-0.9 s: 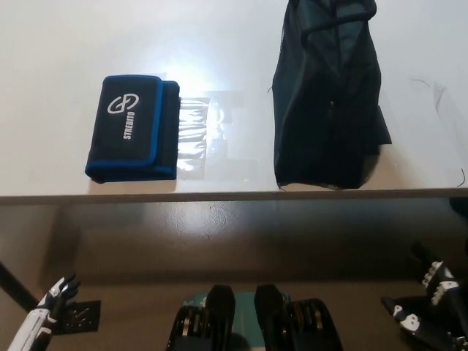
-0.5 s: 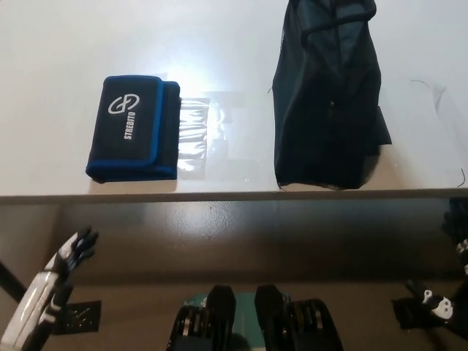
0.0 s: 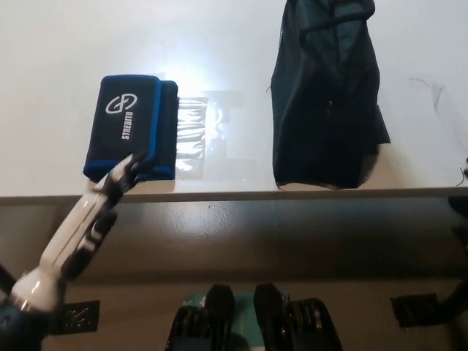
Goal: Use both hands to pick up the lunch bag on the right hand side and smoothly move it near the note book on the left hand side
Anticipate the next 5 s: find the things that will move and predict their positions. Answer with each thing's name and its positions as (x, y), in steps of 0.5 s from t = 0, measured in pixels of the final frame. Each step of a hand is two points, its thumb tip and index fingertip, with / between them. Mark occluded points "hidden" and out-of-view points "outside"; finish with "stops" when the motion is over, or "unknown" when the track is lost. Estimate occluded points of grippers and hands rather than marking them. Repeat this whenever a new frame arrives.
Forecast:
dark fabric lunch bag: (328, 93) (328, 93) (328, 93) (328, 93) (333, 87) (303, 81) (281, 79) (257, 83) (221, 86) (206, 83) (199, 81)
left robot hand: (113, 214)/(145, 154) (161, 129)/(194, 100) (202, 60)/(228, 58) (251, 24)/(266, 43) (304, 19)/(314, 35) (283, 10)/(293, 28) (258, 19)/(269, 34) (215, 48)/(229, 47) (171, 51)/(189, 46) (149, 37)/(170, 32) (138, 32)/(159, 27)
right robot hand: (454, 228)/(467, 150) (457, 171)/(466, 115) (442, 125)/(451, 84) (415, 95)/(421, 61) (377, 67)/(380, 33) (340, 56)/(348, 27) (315, 53)/(324, 27) (278, 57)/(286, 31) (239, 58)/(246, 33) (222, 51)/(229, 28) (209, 51)/(220, 25)

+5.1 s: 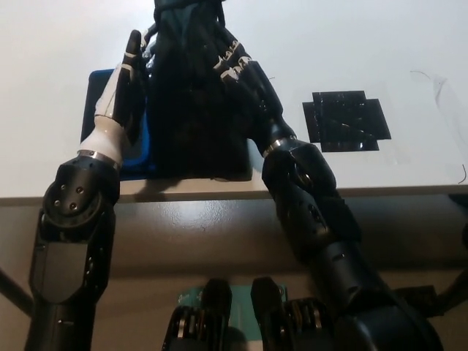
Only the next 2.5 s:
dark fabric lunch bag: (197, 81) (212, 91) stops
left robot hand: (136, 31)/(156, 26) (94, 40)/(115, 34) (52, 100)/(75, 87) (8, 198)/(37, 173) (13, 244)/(40, 218) (32, 235)/(58, 213)
right robot hand: (207, 50)/(218, 24) (267, 50)/(291, 9) (376, 116)/(404, 53) (431, 220)/(462, 162) (415, 265)/(452, 214) (400, 251)/(439, 199)

